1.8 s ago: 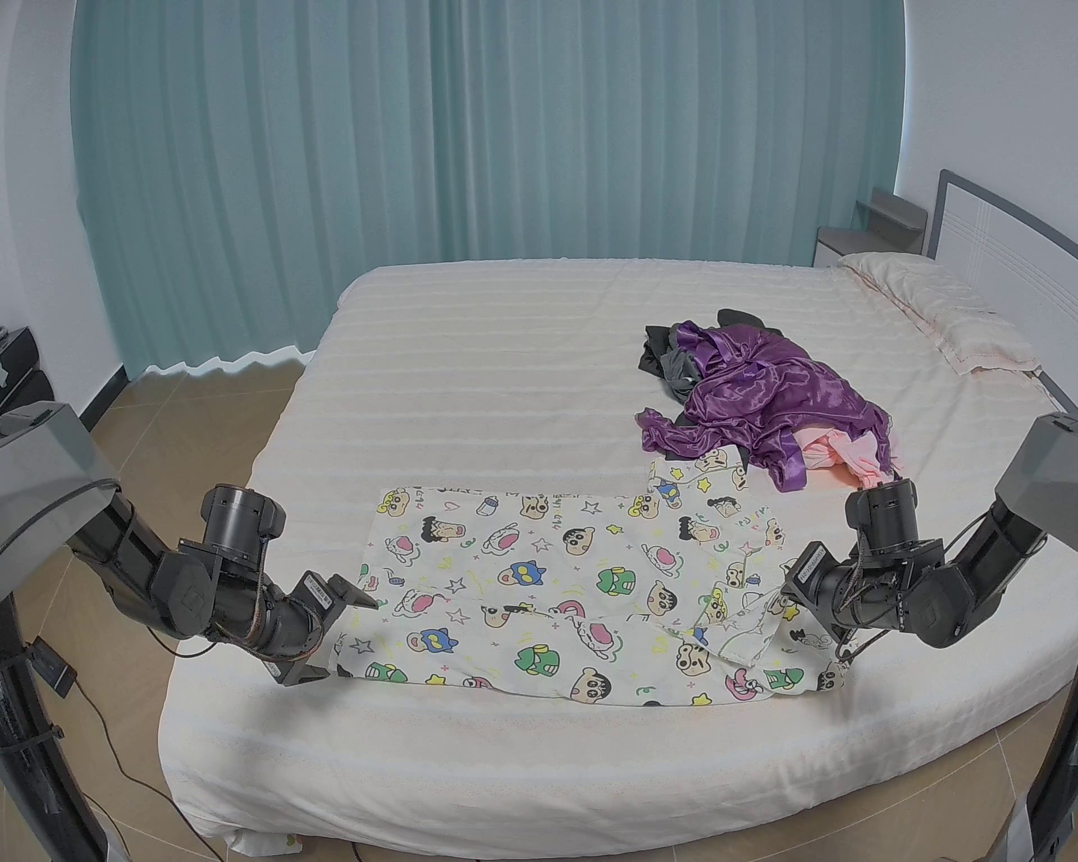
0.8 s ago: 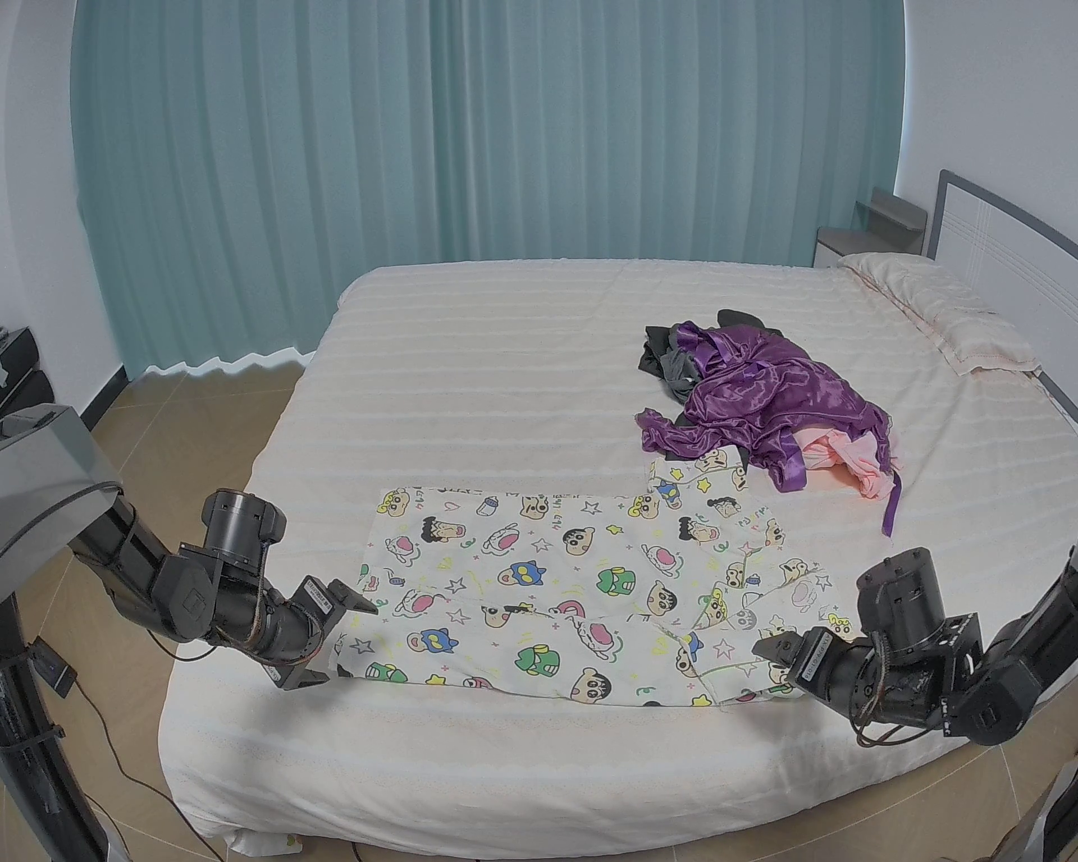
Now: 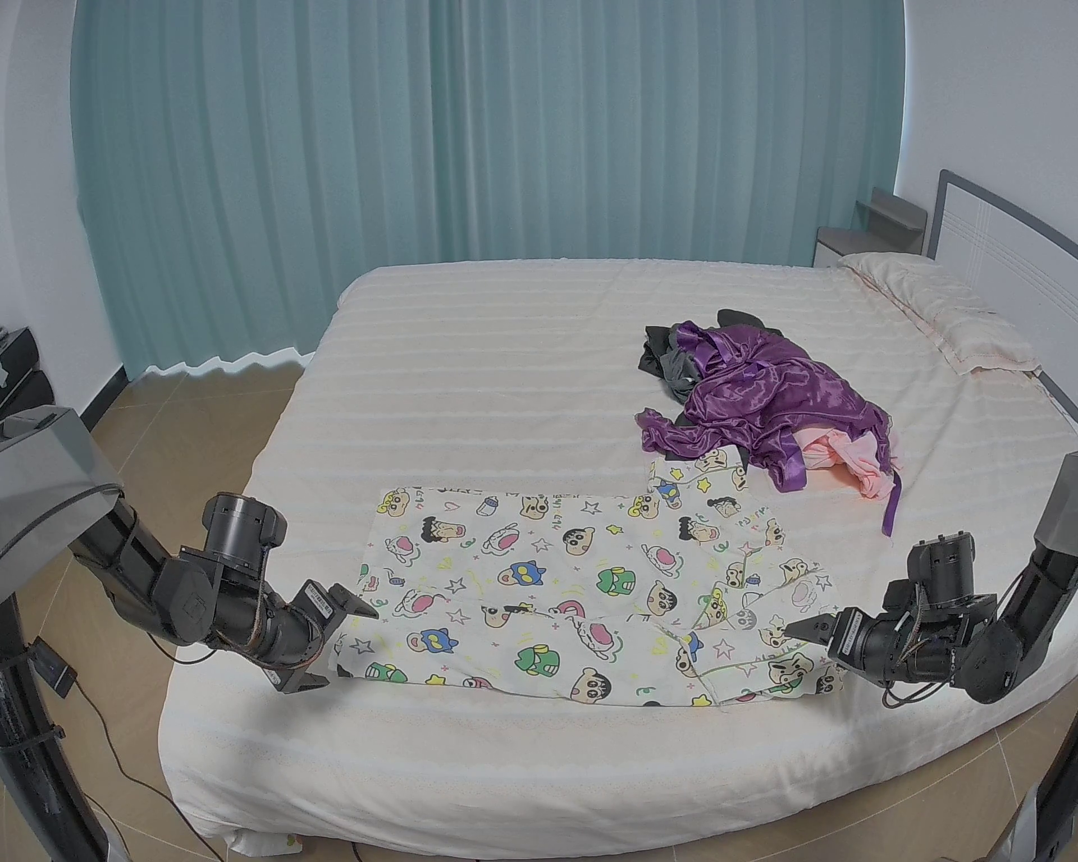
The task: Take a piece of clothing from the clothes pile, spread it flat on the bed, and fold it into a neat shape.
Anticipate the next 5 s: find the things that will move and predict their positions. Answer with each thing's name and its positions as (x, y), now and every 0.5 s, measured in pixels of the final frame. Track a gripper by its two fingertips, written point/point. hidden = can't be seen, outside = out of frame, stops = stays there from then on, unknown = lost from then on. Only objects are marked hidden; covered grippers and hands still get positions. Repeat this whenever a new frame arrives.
white cartoon-print shirt: (590, 589) (590, 589) (590, 589) (591, 591) (593, 591) (592, 591) (592, 591) (591, 591) (591, 591) (592, 606) (594, 626)
robot's right gripper: (789, 630)/(840, 659) (791, 633)/(834, 660) (814, 645)/(816, 646) (821, 679)/(823, 680) (791, 670)/(845, 695) (684, 619)/(747, 641) (600, 646)/(669, 662) (602, 618)/(669, 637) (599, 581)/(664, 610) (650, 582)/(716, 615) (722, 589)/(779, 625)

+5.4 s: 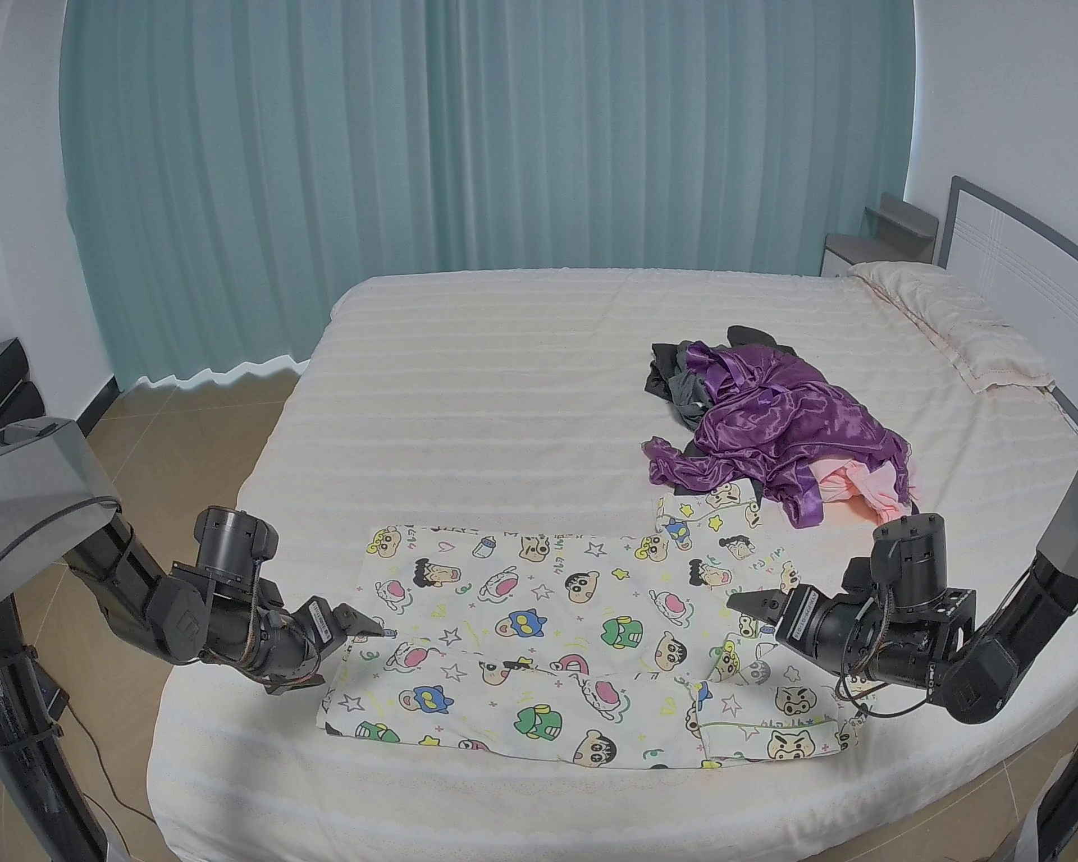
robot's left gripper: (320, 679)/(378, 639) (320, 684)/(375, 681) (329, 691)/(384, 691) (346, 696)/(349, 696) (330, 723)/(332, 723) (306, 733)/(343, 736) (296, 728)/(362, 730) (305, 746)/(373, 721) (317, 748)/(390, 719) (313, 745)/(382, 715) (345, 729)/(348, 727)
robot's right gripper: (732, 602)/(787, 637) (733, 608)/(786, 642) (731, 609)/(785, 643) (732, 607)/(784, 641) (734, 605)/(786, 640) (738, 604)/(790, 639) (783, 598)/(834, 630) (808, 618)/(854, 659) (831, 709)/(876, 747) (814, 730)/(862, 767) (809, 735)/(859, 771)

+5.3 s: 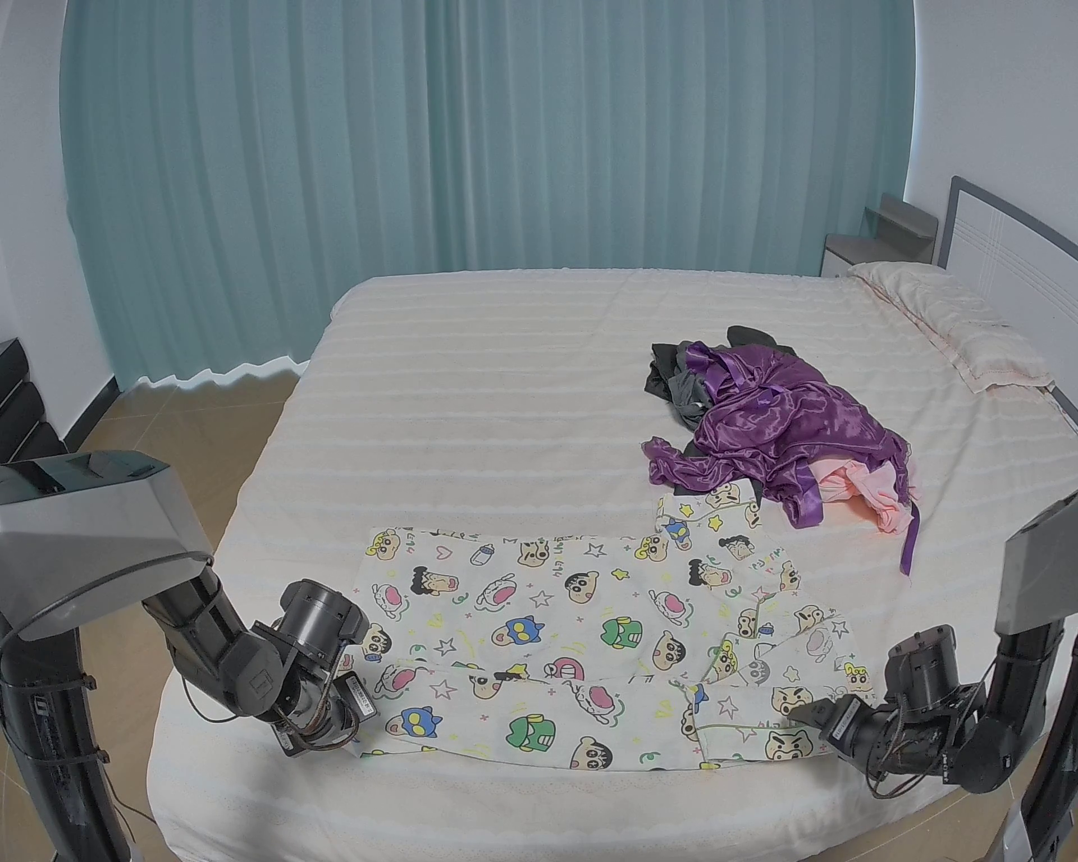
white cartoon-print shirt: (591, 641) (591, 641) (591, 641) (591, 642) (591, 645) (589, 654) (586, 670) (584, 681) stops
robot's left gripper: (343, 728)/(346, 727) (344, 727)/(347, 726) (344, 727)/(348, 725) (343, 729)/(347, 727) (336, 733)/(340, 731) (328, 763)/(332, 762) (313, 793)/(316, 792) (318, 796)/(322, 795) (275, 789)/(355, 768) (294, 719)/(365, 713) (310, 721)/(372, 724)
robot's right gripper: (790, 706)/(838, 745) (778, 716)/(826, 754) (783, 724)/(834, 761) (805, 724)/(807, 726) (813, 721)/(816, 723) (822, 724)/(825, 726) (822, 729)/(825, 731) (784, 734)/(847, 754) (806, 716)/(867, 739) (823, 708)/(878, 710) (814, 707)/(861, 711)

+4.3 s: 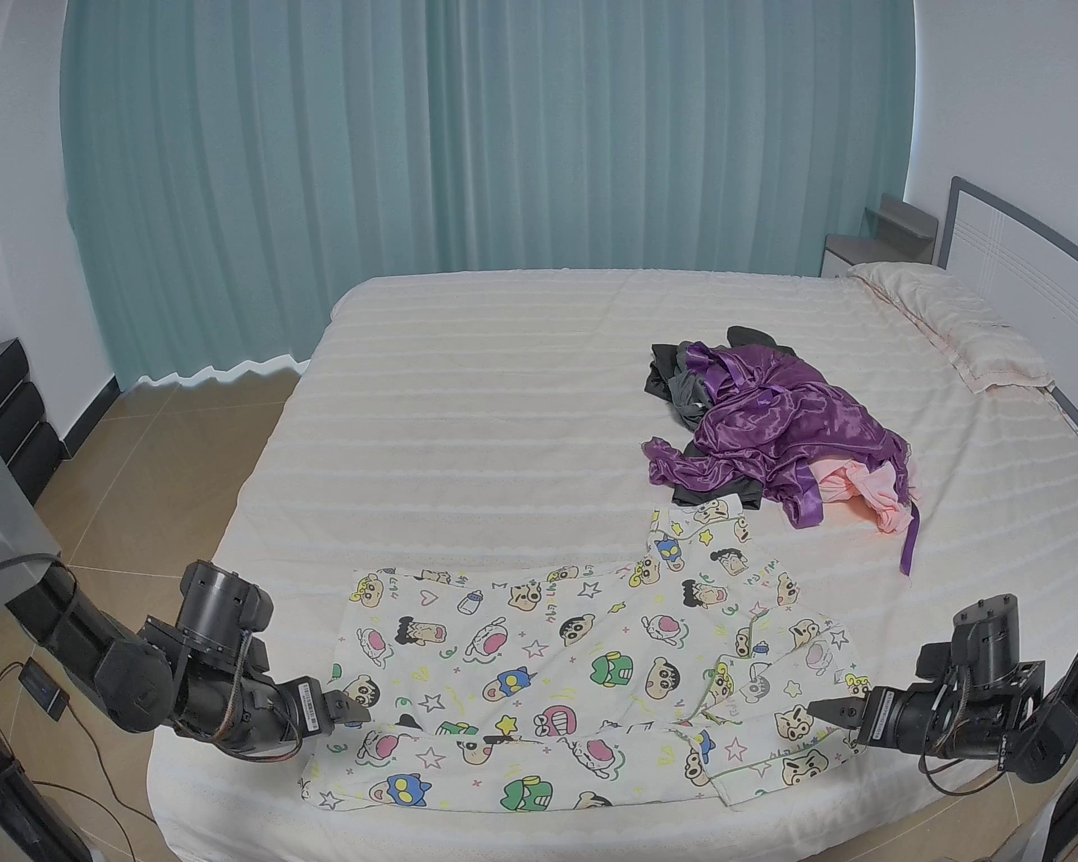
white cartoon-print shirt: (584, 682) (584, 682) (584, 682) (584, 682) (584, 682) (586, 682) (586, 676) (586, 674) (586, 673) (586, 699) (586, 709)
robot's left gripper: (290, 733)/(365, 715) (307, 723)/(370, 720) (322, 719)/(383, 723) (356, 728)/(359, 729) (354, 728)/(357, 728) (348, 724)/(351, 725) (341, 708)/(345, 708) (333, 697)/(350, 696) (304, 691)/(367, 676) (298, 680)/(358, 657) (312, 619)/(371, 594)
robot's right gripper: (816, 705)/(874, 715) (816, 705)/(864, 709) (812, 707)/(858, 712) (801, 700)/(845, 704) (785, 696)/(825, 701) (804, 701)/(805, 701) (810, 673)/(812, 674) (805, 667)/(809, 668) (802, 632)/(833, 644) stops

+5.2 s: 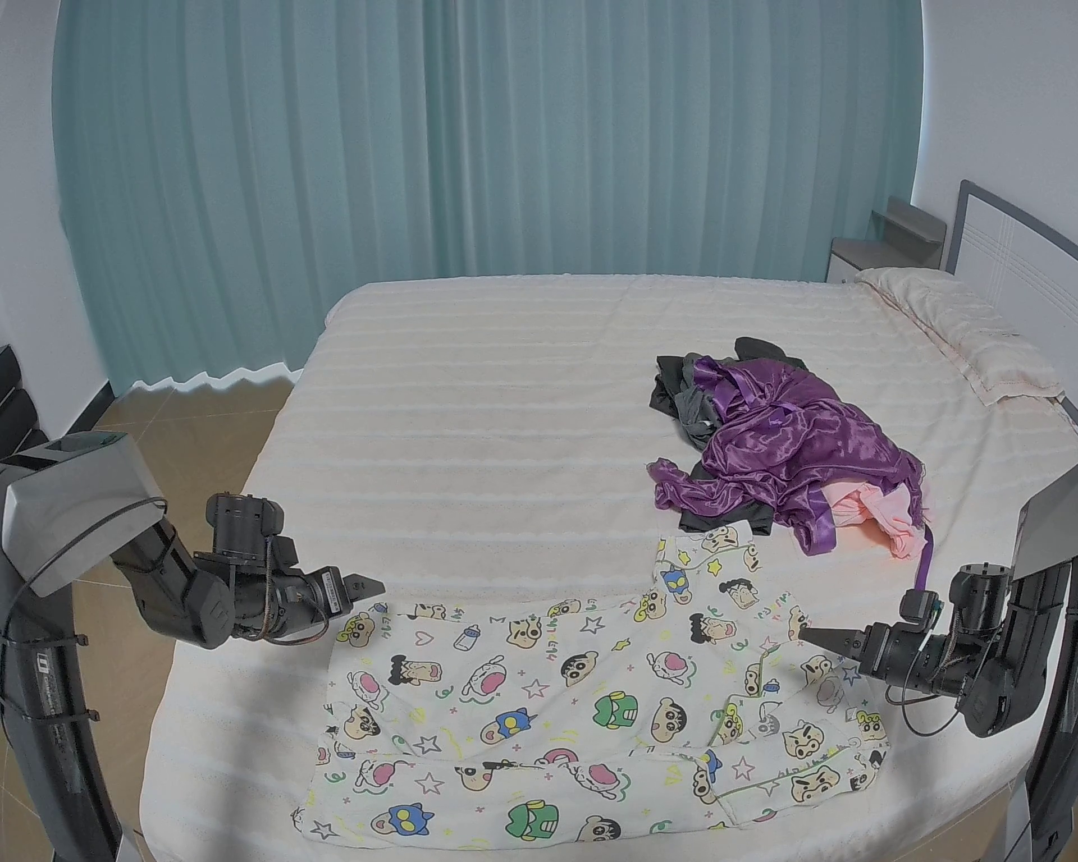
robot's left gripper: (326, 616)/(384, 595) (344, 615)/(401, 598) (354, 619)/(399, 607) (370, 604)/(373, 603) (369, 574)/(371, 573) stops
robot's right gripper: (802, 632)/(832, 645) (796, 639)/(827, 651) (792, 642)/(822, 653) (791, 619)/(823, 631) (768, 557)/(807, 580) (731, 553)/(775, 575) (733, 570)/(740, 574) (747, 535)/(749, 536) (732, 540)/(771, 567) (725, 570)/(748, 582) (744, 563)/(746, 564)

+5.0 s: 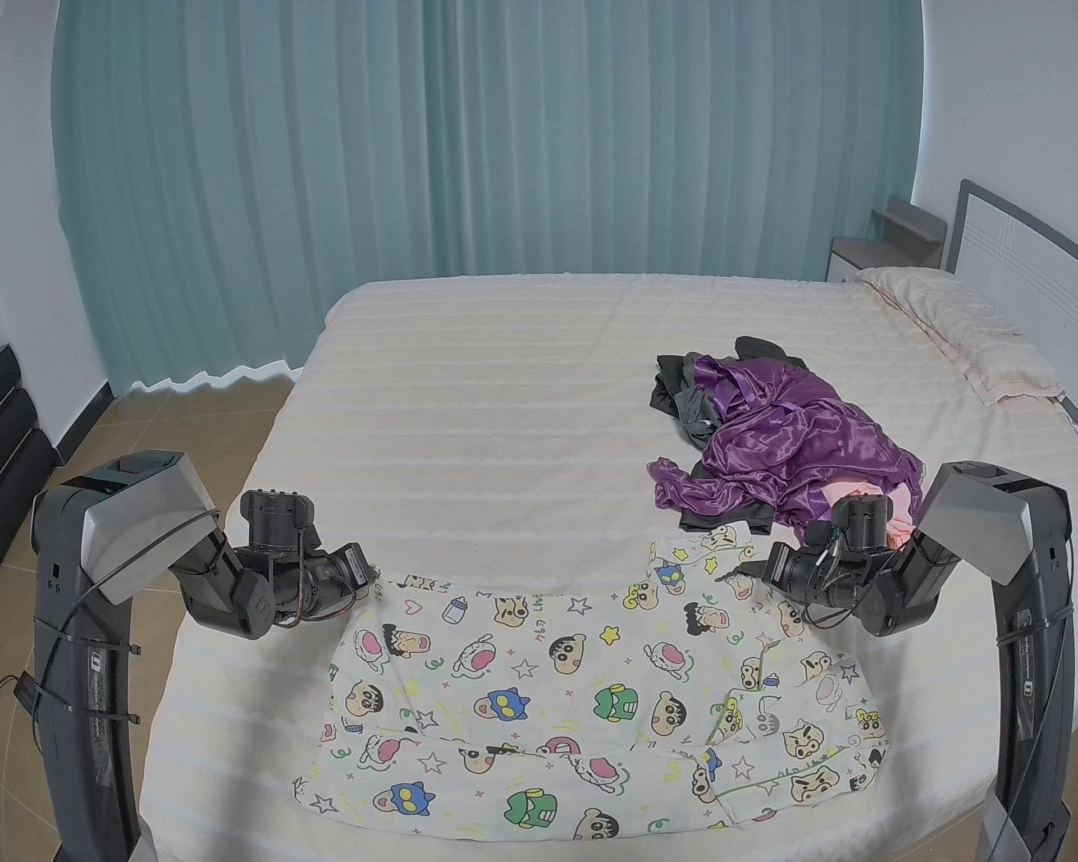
white cartoon-print shirt: (584, 702) (584, 702) (586, 707) (586, 718) (590, 736) (593, 742) (593, 742) (593, 742) (593, 742) (589, 740) (583, 732)
robot's left gripper: (367, 574)/(369, 573) (361, 579)/(364, 578) (352, 578)/(355, 578) (334, 602)/(337, 602) (328, 665)/(331, 666) (327, 686)/(329, 687) (327, 693)/(330, 694) (329, 689)/(331, 690) (329, 685)/(332, 686) (322, 647)/(325, 648) (334, 605)/(337, 606)
robot's right gripper: (744, 563)/(746, 564) (759, 565)/(760, 566) (767, 572)/(768, 573) (782, 601)/(783, 601) (802, 665)/(803, 665) (808, 692)/(809, 692) (795, 678)/(816, 696) (767, 650)/(793, 677) (780, 669)/(781, 671) (793, 668)/(794, 670) (798, 647)/(799, 648)

